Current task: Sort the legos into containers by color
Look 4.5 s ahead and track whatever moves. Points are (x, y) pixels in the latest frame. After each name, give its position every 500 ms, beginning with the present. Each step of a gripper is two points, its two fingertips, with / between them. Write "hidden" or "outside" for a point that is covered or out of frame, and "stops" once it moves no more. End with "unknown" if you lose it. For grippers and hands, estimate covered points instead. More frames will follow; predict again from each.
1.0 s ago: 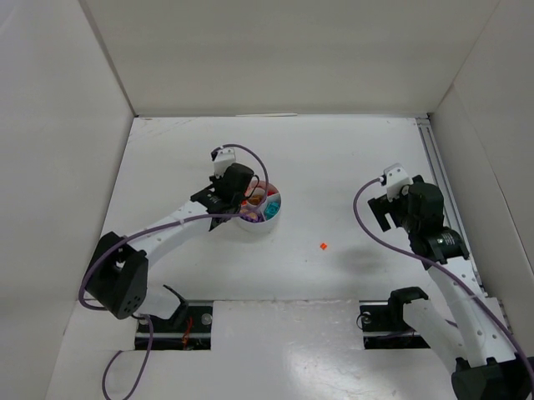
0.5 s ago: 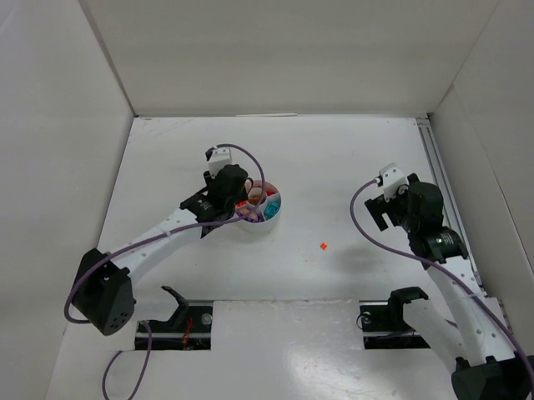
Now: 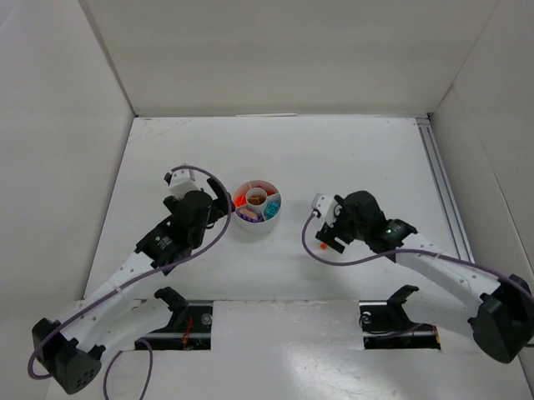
small orange lego: (323, 246) hidden hidden hidden hidden (252, 185) (243, 195) hidden (240, 198) (240, 198)
robot's left gripper: (198, 205)/(228, 194) (199, 216)/(227, 204) (200, 218)/(227, 205) (199, 217)/(227, 205) (197, 218)/(224, 203) (191, 222)/(216, 205) (192, 222)/(216, 205) (192, 223)/(217, 205) (191, 222)/(217, 205) (193, 217)/(219, 200)
robot's right gripper: (326, 238)/(337, 215) (319, 247)/(327, 229) (323, 248)/(328, 238) (323, 242)/(325, 240) (313, 241)/(314, 238) (261, 190)/(262, 186) (240, 191)/(240, 187) (240, 196)/(241, 183) (298, 181)/(315, 152) (376, 205)/(408, 190)

